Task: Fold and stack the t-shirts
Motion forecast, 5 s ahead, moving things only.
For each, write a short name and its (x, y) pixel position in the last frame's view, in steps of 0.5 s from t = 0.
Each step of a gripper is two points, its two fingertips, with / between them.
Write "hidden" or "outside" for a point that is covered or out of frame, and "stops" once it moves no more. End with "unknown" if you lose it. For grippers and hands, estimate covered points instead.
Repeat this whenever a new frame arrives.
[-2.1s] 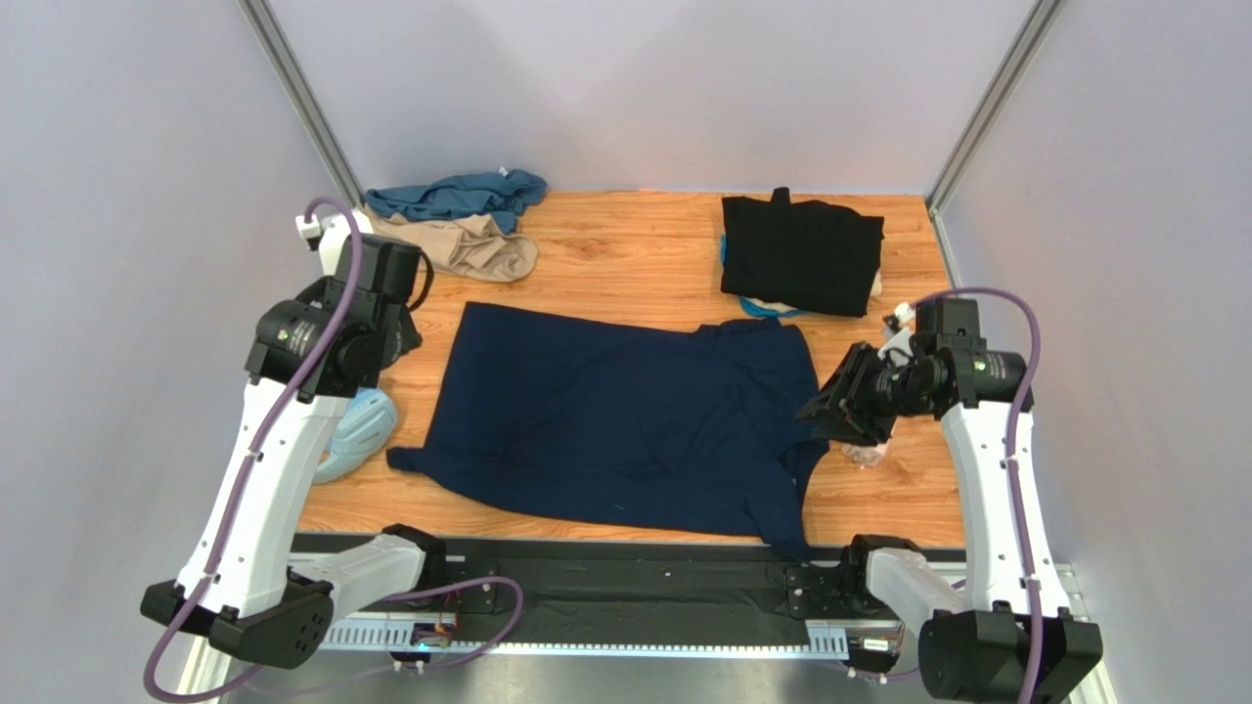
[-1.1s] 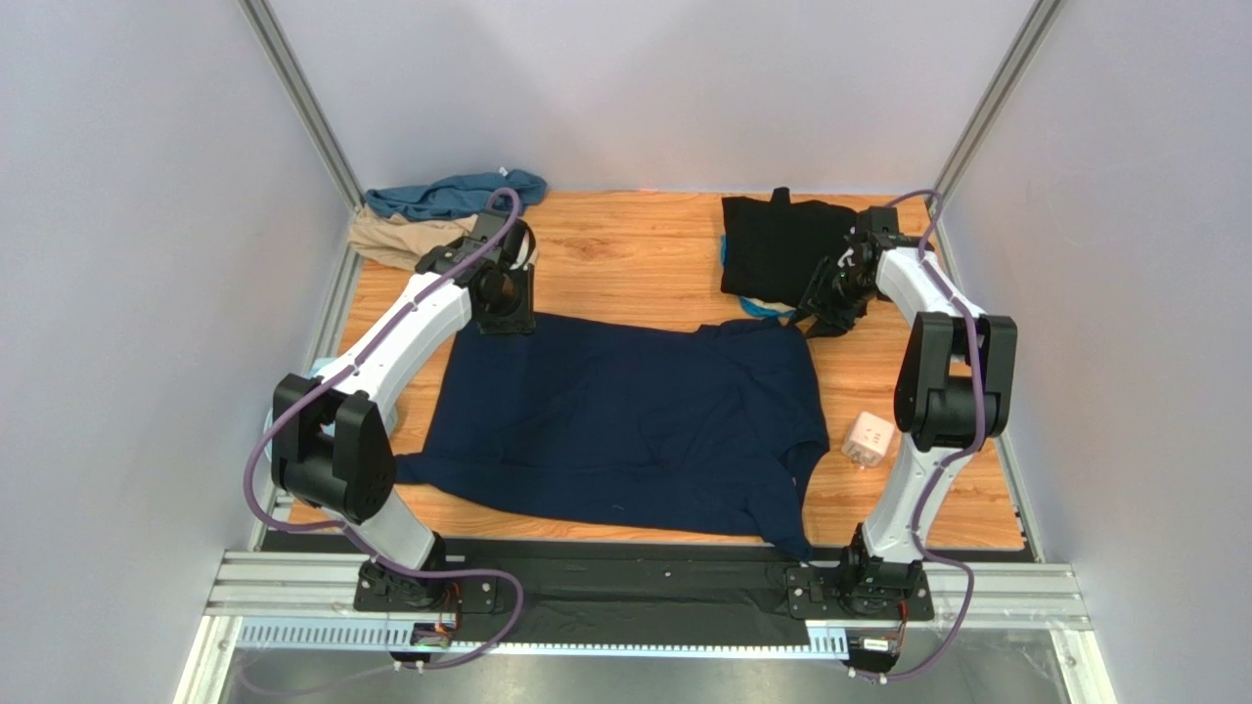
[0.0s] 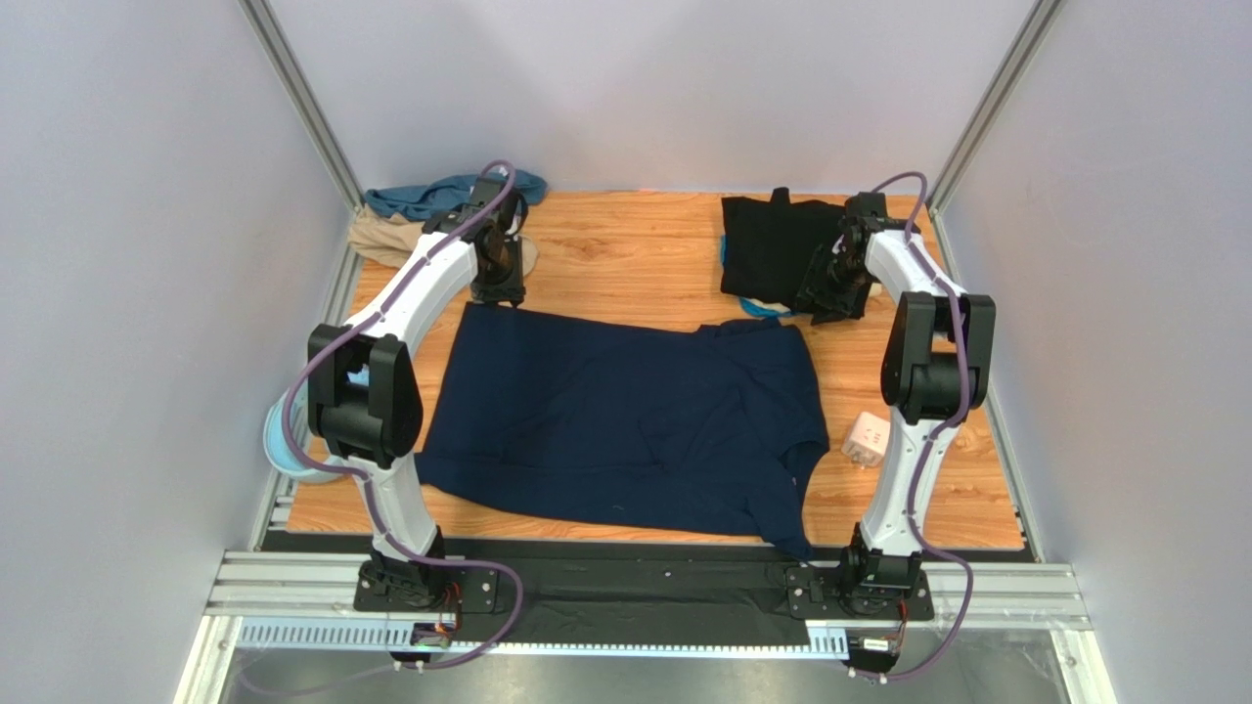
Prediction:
robot's left gripper: (500, 305)/(514, 304) (495, 329)/(509, 329) (494, 326)/(507, 325) (494, 328)/(507, 326) (490, 346)/(503, 345) (490, 344)/(503, 343) (486, 346)/(500, 345) (485, 346)/(498, 345) (485, 347)/(498, 347) (489, 345)/(502, 345) (489, 332)/(504, 332)
robot's right gripper: (795, 312)/(812, 321) (786, 322)/(797, 328) (773, 344)/(773, 344) (737, 369)/(737, 369) (744, 446)/(753, 447) (751, 398)/(769, 399) (756, 394)/(776, 395) (753, 399)/(763, 400) (755, 387)/(755, 387) (750, 365)/(750, 365) (744, 347)/(744, 347)

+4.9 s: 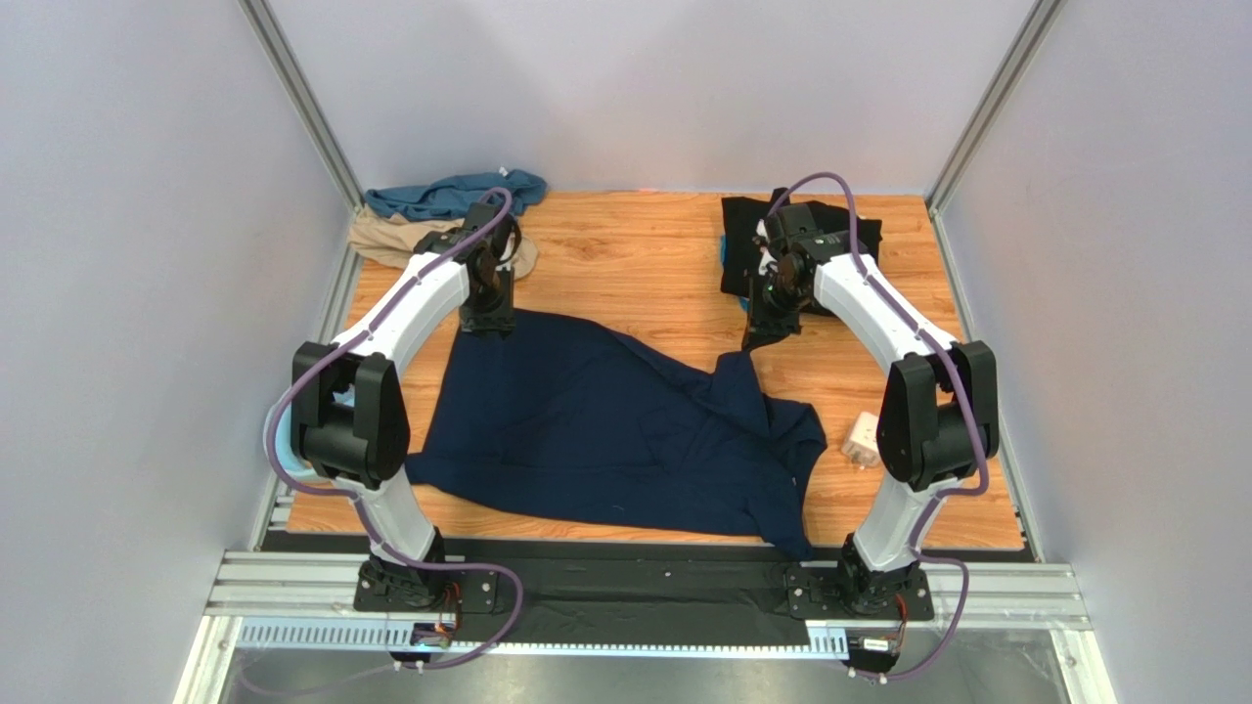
navy blue t-shirt: (614, 430) (614, 428) (614, 426) (614, 426) (615, 425) (616, 419) (621, 386) (621, 330) (622, 292) (656, 318) (650, 353)
robot's left gripper: (488, 336)/(502, 336) (482, 322)/(497, 320) (468, 308)/(486, 303) (465, 310)/(485, 305) (474, 309)/(474, 309) (460, 299)/(460, 299) (444, 255)/(444, 255) (434, 232)/(434, 232) (341, 242)/(341, 242) (336, 271)/(336, 271) (352, 292)/(352, 292)
robot's right gripper: (746, 347)/(746, 347) (744, 338)/(744, 338) (742, 345)/(742, 345) (746, 347)/(746, 347) (749, 355)/(749, 355) (791, 323)/(791, 323) (795, 245)/(795, 245) (822, 141)/(822, 141) (853, 125)/(853, 125) (892, 116)/(892, 116) (902, 129)/(902, 129)

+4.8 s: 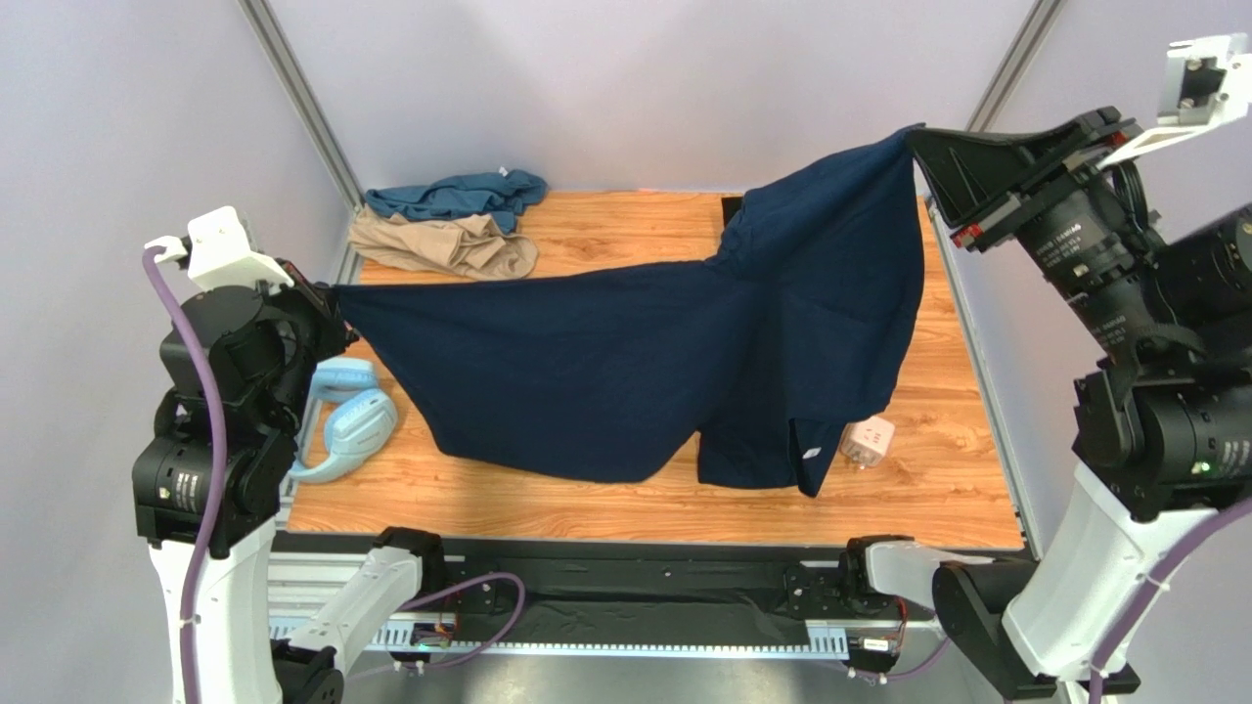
navy blue t-shirt: (667, 346) (621, 366) (649, 321) (694, 291) (659, 376) (605, 407) (582, 394) stops
robot's left gripper: (332, 285)/(332, 285) (379, 292)/(379, 292) (399, 258)/(399, 258) (331, 274)/(331, 274) (336, 286)/(336, 286) (386, 323)/(386, 323) (405, 273)/(405, 273) (426, 267)/(426, 267) (438, 266)/(438, 266) (398, 269)/(418, 265) (480, 370)/(480, 370)
robot's right gripper: (919, 126)/(919, 126) (827, 134)/(827, 134) (824, 108)/(824, 108) (975, 139)/(975, 139) (981, 95)/(981, 95) (834, 169)/(834, 169) (810, 220)/(810, 220) (756, 230)/(756, 230) (738, 235)/(751, 238) (781, 262)/(806, 268) (744, 377)/(746, 377)

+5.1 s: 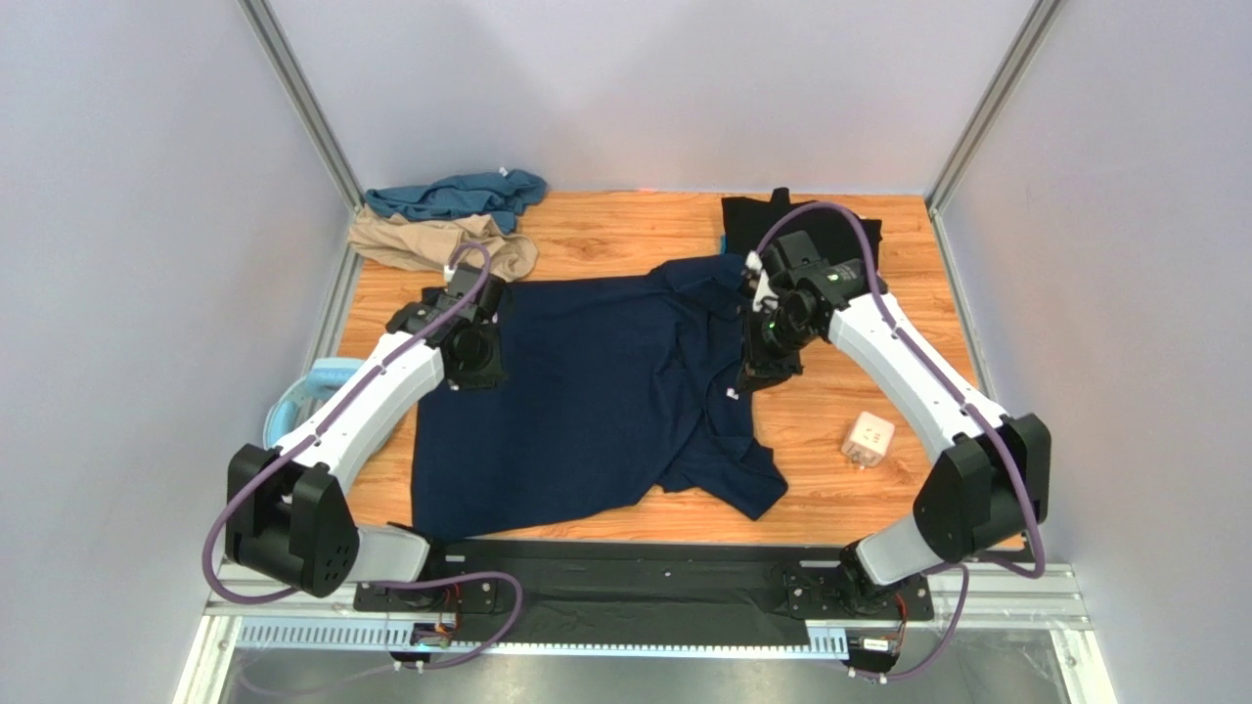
robot's left gripper: (488, 383)/(488, 383) (533, 421)/(533, 421) (541, 447)/(541, 447) (544, 451)/(544, 451) (535, 453)/(535, 453) (528, 461)/(528, 461) (545, 429)/(545, 429) (549, 414)/(549, 414) (543, 419)/(543, 419) stops
robot's right gripper: (739, 391)/(739, 391) (725, 466)/(725, 466) (722, 495)/(722, 495) (736, 482)/(736, 482) (768, 466)/(768, 466) (782, 464)/(782, 464) (725, 301)/(738, 304) (703, 259)/(727, 265) (702, 272)/(726, 278) (703, 278)/(717, 281) (708, 286)/(708, 286)

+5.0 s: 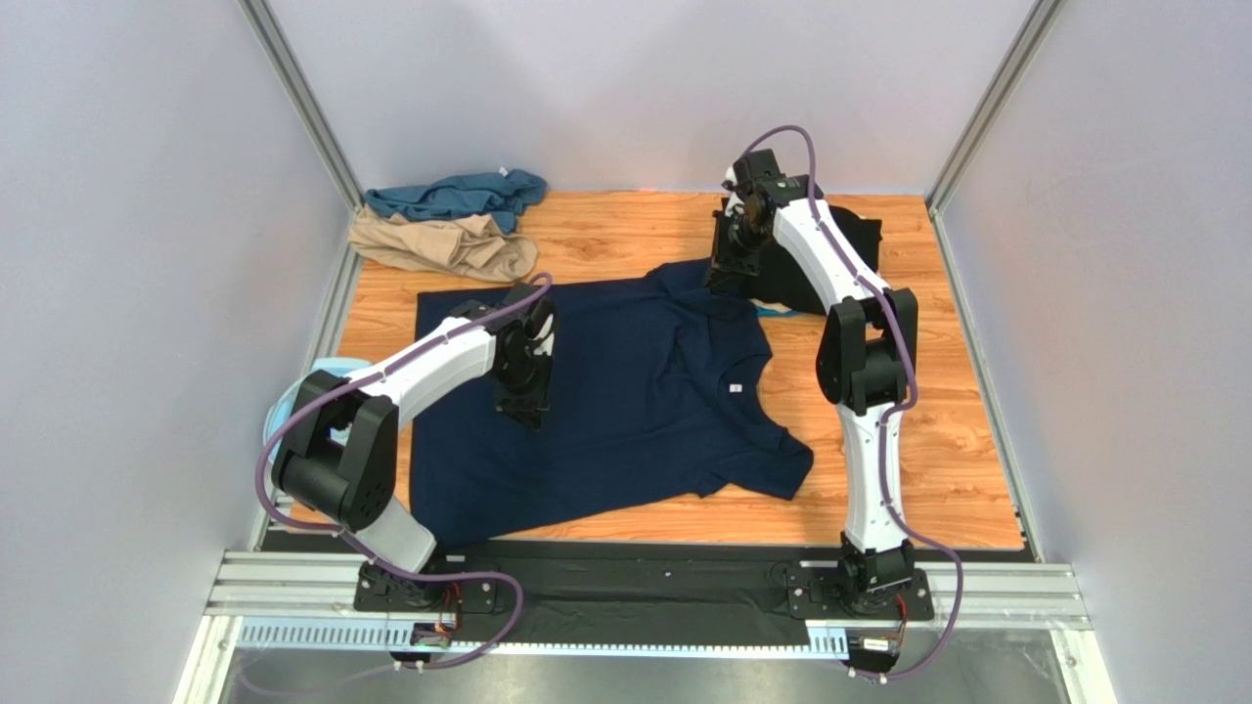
robot's left gripper: (538, 426)/(538, 426) (540, 424)/(540, 424) (540, 425)/(540, 425) (540, 427)/(540, 427) (539, 431)/(539, 431) (538, 431)/(538, 431) (540, 424)/(540, 424) (554, 413)/(554, 413) (597, 381)/(599, 382) (607, 396)/(609, 397) (600, 447)/(602, 449)
robot's right gripper: (708, 286)/(708, 286) (711, 272)/(726, 276) (706, 285)/(725, 290) (702, 289)/(723, 294) (714, 296)/(714, 296) (714, 297)/(714, 297) (712, 300)/(712, 300) (713, 299)/(713, 299) (719, 254)/(719, 254) (723, 248)/(723, 248) (749, 276)/(749, 276)

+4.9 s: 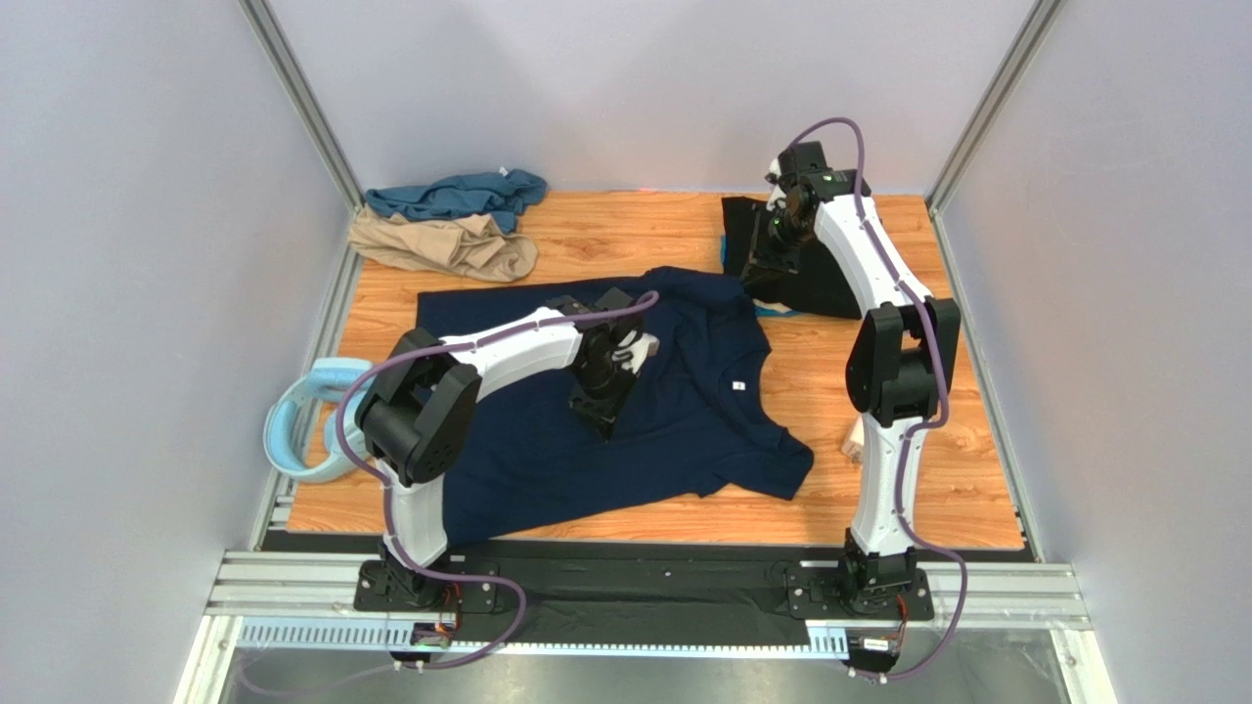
robot's left gripper: (607, 436)/(609, 437) (593, 469)/(593, 469) (591, 473)/(591, 473) (590, 471)/(590, 471) (587, 411)/(591, 412) (596, 412)/(599, 413) (584, 438)/(584, 438) (566, 460)/(566, 460) (566, 443)/(568, 444) (586, 366)/(588, 367) (576, 394)/(578, 395)
robot's right gripper: (746, 281)/(746, 281) (747, 256)/(747, 256) (760, 245)/(760, 245) (776, 190)/(780, 191) (739, 315)/(742, 315) (729, 339)/(732, 339) (738, 363)/(738, 363) (751, 361)/(751, 361) (757, 308)/(761, 309) (720, 356)/(725, 357) (739, 405)/(739, 405)

